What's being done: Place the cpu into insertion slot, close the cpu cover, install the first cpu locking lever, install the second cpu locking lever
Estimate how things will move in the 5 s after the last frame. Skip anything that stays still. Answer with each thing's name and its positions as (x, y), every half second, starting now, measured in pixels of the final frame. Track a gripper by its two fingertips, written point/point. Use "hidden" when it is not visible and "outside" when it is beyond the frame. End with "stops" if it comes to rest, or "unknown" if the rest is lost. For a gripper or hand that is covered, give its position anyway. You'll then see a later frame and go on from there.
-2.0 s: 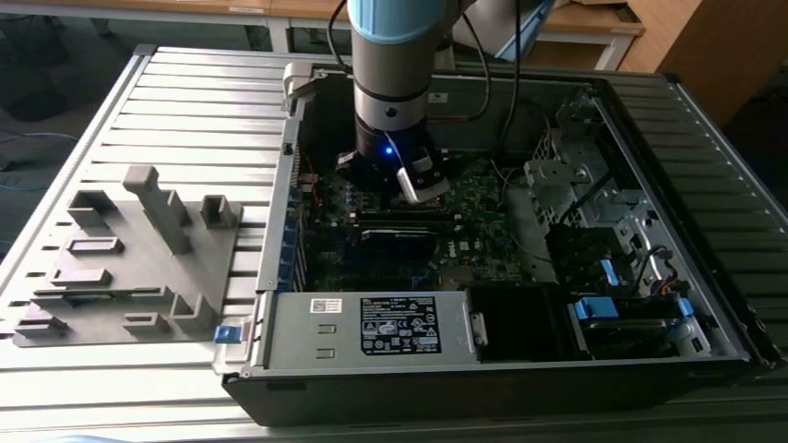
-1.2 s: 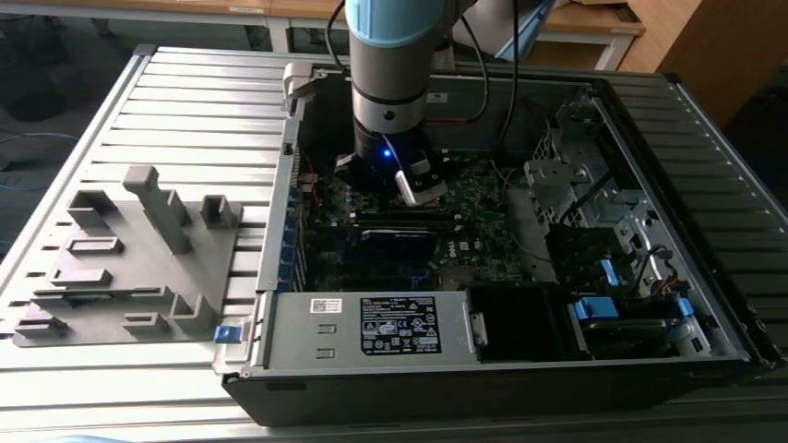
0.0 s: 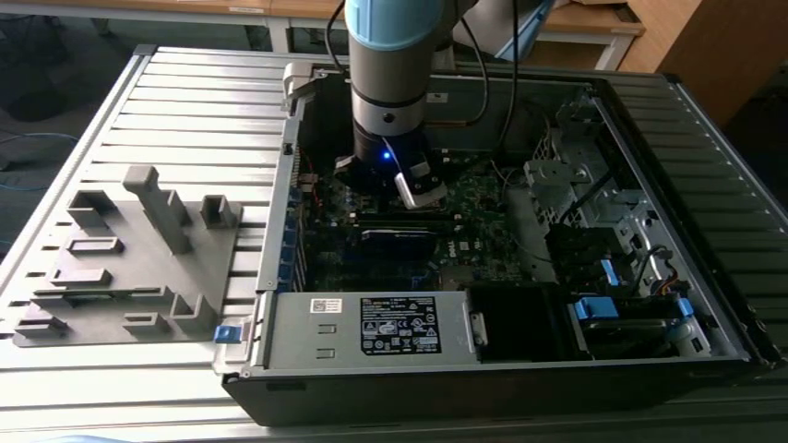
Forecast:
gripper: (389, 204)/(388, 204) (389, 205)/(388, 205) (389, 206)/(388, 206) (389, 206)/(388, 206) (388, 204)/(388, 204) (388, 204)/(388, 204) (388, 203)/(388, 203) (388, 201)/(388, 201) (388, 197)/(388, 197) (389, 193)/(389, 193) (389, 188)/(389, 188)

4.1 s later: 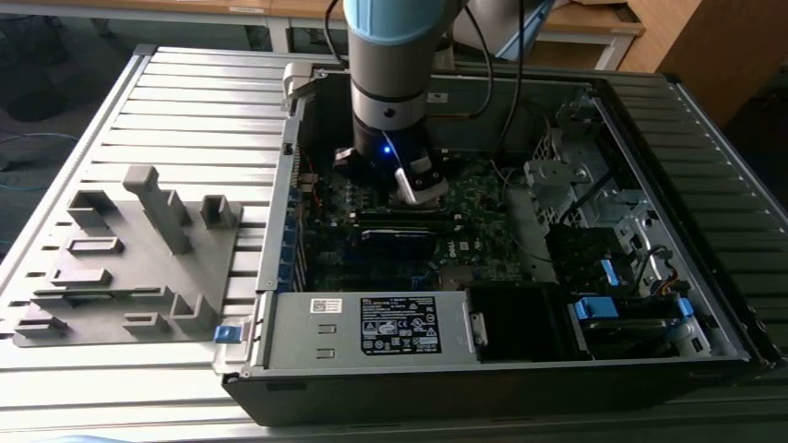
gripper: (388, 196)/(388, 196) (389, 192)/(389, 192) (389, 187)/(389, 187) (390, 182)/(389, 182) (390, 179)/(390, 179) (395, 179)/(394, 179) (397, 179)/(397, 179) (402, 179)/(401, 179) (404, 180)/(404, 180) stops

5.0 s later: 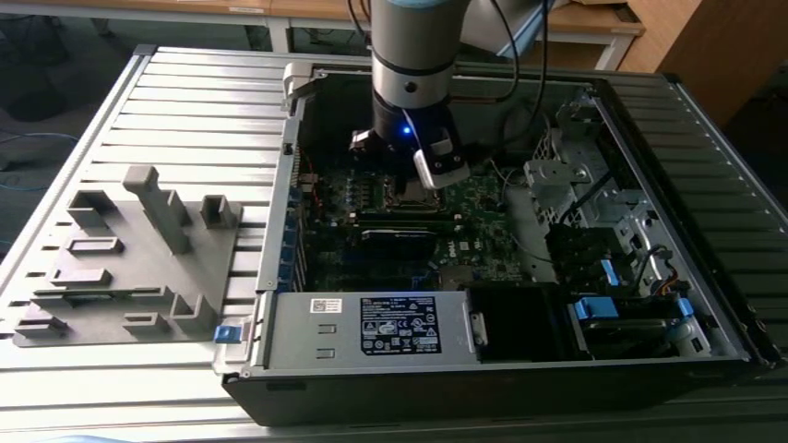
gripper: (404, 187)/(404, 187) (403, 190)/(403, 190) (400, 193)/(400, 193) (400, 194)/(400, 193) (398, 194)/(398, 194) (398, 195)/(398, 195) (398, 196)/(398, 196) (398, 200)/(398, 200) (397, 203)/(397, 203) stops

